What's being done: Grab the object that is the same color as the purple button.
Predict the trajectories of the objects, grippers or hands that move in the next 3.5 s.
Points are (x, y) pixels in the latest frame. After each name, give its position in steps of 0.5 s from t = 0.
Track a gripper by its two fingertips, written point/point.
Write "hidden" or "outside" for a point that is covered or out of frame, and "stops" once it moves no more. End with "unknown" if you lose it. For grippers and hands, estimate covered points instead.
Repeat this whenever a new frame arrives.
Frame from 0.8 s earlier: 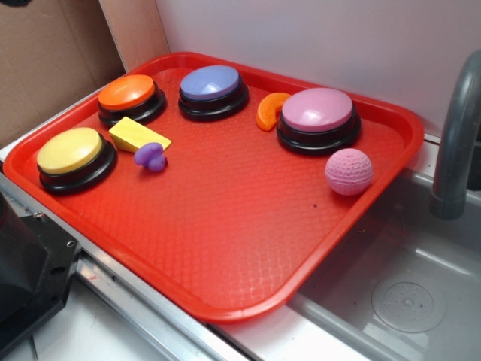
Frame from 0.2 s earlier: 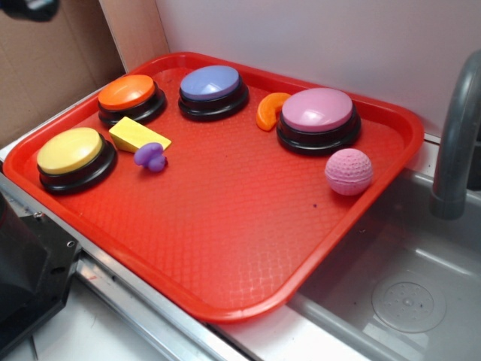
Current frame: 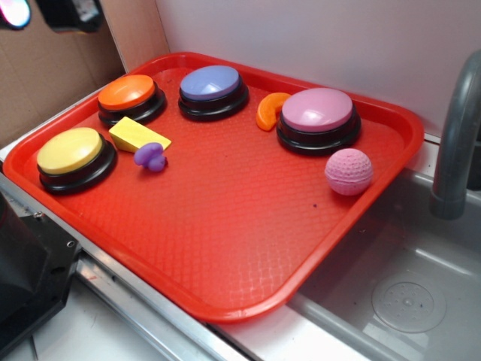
small purple toy: (151, 157) (151, 157) (152, 156) (154, 155) (150, 140) (137, 105) (125, 71) (114, 44)
robot's right gripper: (25, 27)/(79, 28) (77, 76)/(145, 63) (121, 122)/(181, 103) (137, 158)/(191, 141) (139, 166)/(186, 152) (141, 164)/(178, 153) (129, 105)/(172, 98) (107, 52)/(148, 48)

